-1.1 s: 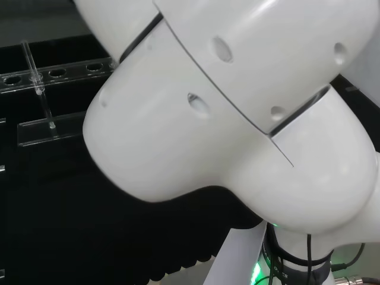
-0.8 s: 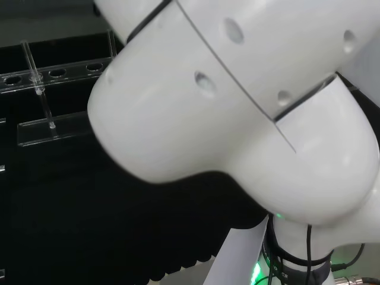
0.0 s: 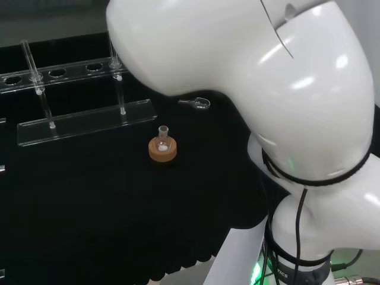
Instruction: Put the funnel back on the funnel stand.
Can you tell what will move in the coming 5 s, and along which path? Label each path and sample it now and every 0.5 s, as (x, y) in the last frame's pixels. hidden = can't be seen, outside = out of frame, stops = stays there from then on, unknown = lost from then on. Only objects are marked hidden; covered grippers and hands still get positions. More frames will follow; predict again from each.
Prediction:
robot's hand: (149, 25) (139, 21) (131, 27) (129, 29) (130, 33) (134, 36) (133, 42) (134, 48) (128, 46) (127, 38) (136, 22)

